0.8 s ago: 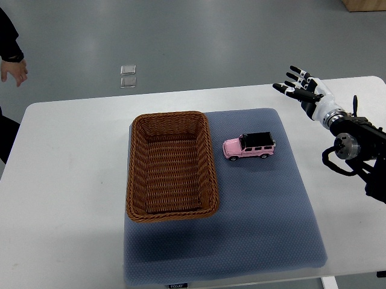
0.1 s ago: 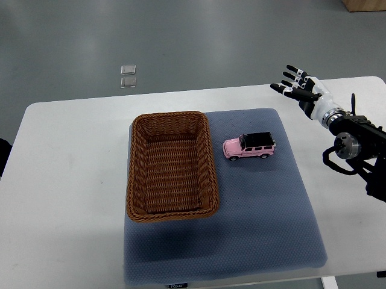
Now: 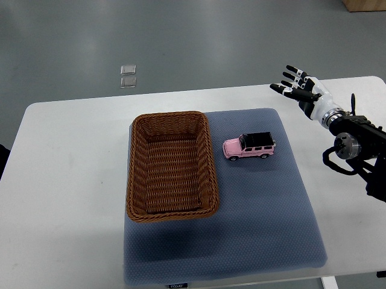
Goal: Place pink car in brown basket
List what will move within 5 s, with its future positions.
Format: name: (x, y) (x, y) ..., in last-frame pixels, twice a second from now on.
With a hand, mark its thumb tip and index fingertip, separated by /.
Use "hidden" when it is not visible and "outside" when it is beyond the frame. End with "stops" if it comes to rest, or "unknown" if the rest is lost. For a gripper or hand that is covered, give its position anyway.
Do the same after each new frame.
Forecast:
pink toy car: (249, 146) (249, 146) (249, 146) (249, 146) (249, 146) (249, 146) (247, 137) (241, 113) (220, 99) (168, 133) (171, 150)
white and black robot hand: (284, 92)/(270, 85) (285, 93)/(271, 87) (283, 98)/(270, 93) (249, 109)/(250, 75) (251, 140)/(234, 106) (256, 155)/(232, 124) (258, 147)/(235, 121) (253, 125)/(231, 98) (233, 110)/(213, 84) (183, 141)/(160, 115) (188, 146)/(154, 115)

